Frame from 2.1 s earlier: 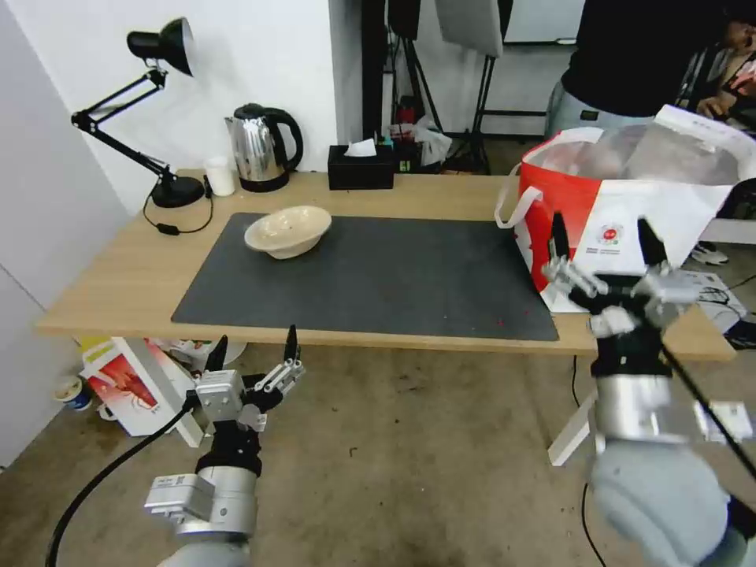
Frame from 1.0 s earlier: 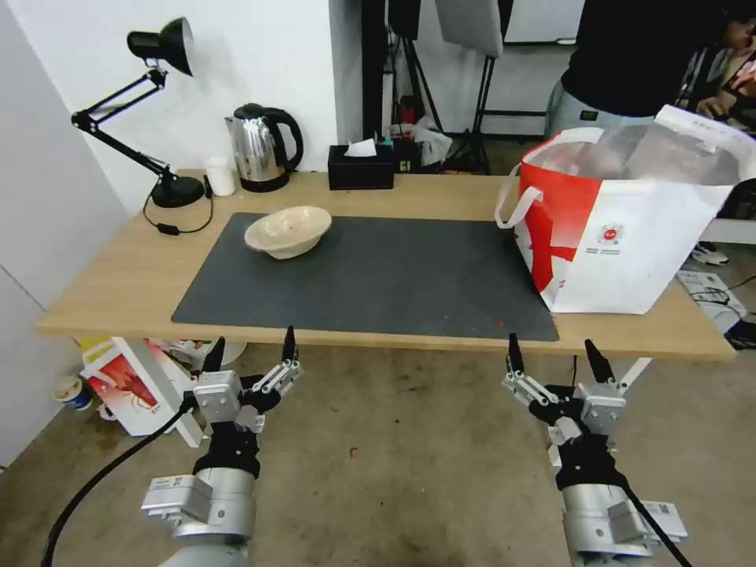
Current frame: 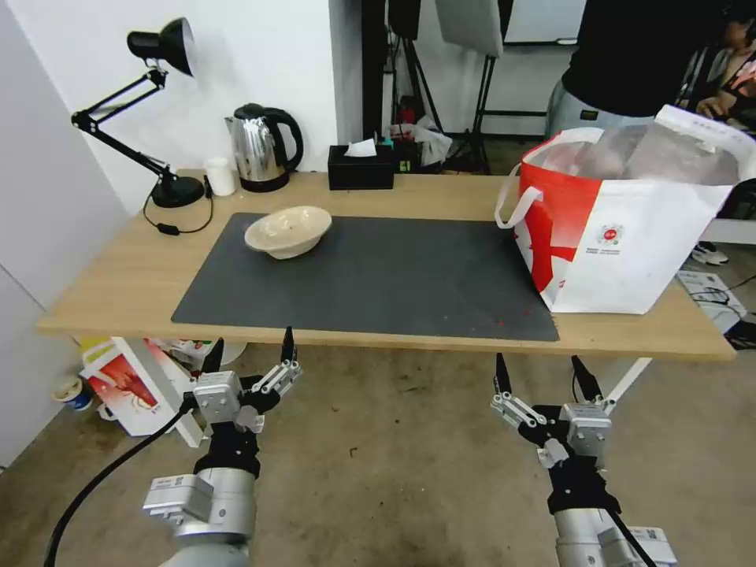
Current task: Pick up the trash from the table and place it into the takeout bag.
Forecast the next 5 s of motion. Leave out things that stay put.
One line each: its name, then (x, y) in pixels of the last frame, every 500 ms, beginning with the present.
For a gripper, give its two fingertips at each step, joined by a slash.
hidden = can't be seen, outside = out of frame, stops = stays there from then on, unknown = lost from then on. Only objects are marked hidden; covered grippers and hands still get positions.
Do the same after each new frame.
robot's left gripper: (225, 342)/(289, 330) (226, 342)/(290, 331) (220, 342)/(285, 331) (216, 339)/(282, 328) (182, 308)/(241, 289) (188, 262)/(237, 241) (226, 258)/(255, 221) (251, 261)/(272, 219) (244, 252)/(265, 211) (238, 245)/(258, 204) (242, 249)/(264, 211)

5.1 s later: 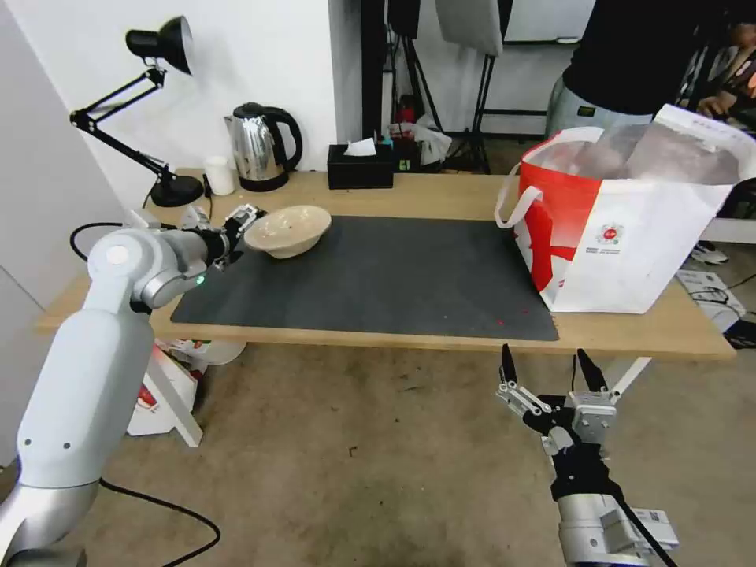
beige disposable bowl: (288, 232) (288, 232) (288, 232) (288, 232) (288, 232) (288, 232) (288, 232) (288, 232) (287, 220) (275, 167) (295, 44)
robot's left gripper: (244, 253)/(266, 214) (247, 264)/(270, 226) (251, 263)/(272, 224) (256, 256)/(275, 218) (258, 261)/(278, 224) (266, 260)/(286, 225) (272, 259)/(291, 223) (274, 256)/(286, 234) (274, 251)/(277, 247) (263, 187)/(265, 183) (276, 55)/(278, 52)

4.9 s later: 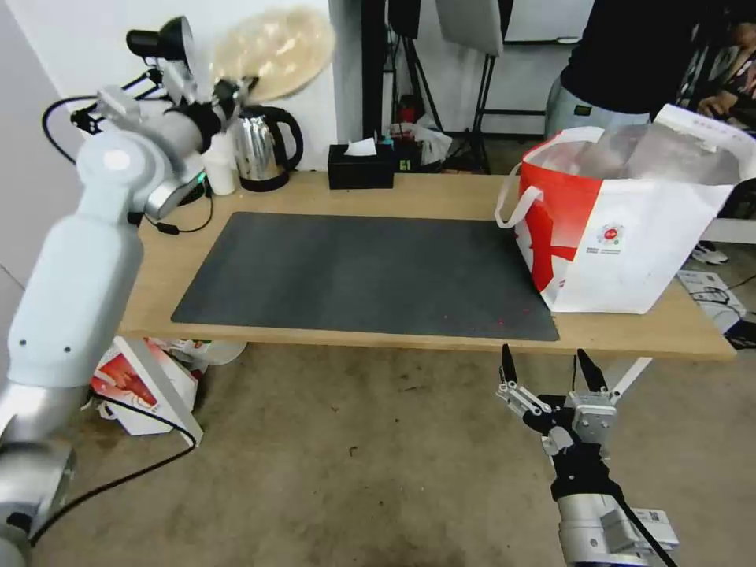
beige disposable bowl: (273, 54) (385, 2) (484, 5) (562, 39) (595, 78) (595, 111) hidden hidden hidden hidden hidden
robot's left gripper: (263, 75)/(265, 71) outside (461, 24)/(464, 20) (532, 60)/(536, 58) (563, 87)/(568, 86) (552, 130)/(556, 129) (548, 149)/(552, 148) (535, 145)/(565, 143) (517, 125)/(568, 120) (410, 55)/(463, 55) (190, 137)/(252, 149)

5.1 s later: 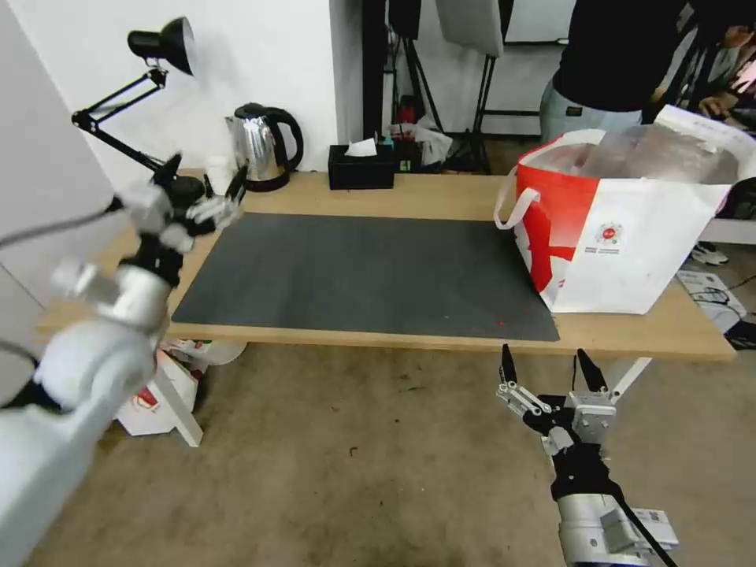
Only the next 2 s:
robot's left gripper: (181, 158)/(244, 170) (141, 276)/(211, 275) (167, 353)/(234, 351) (189, 362)/(253, 363) (185, 348)/(249, 349)

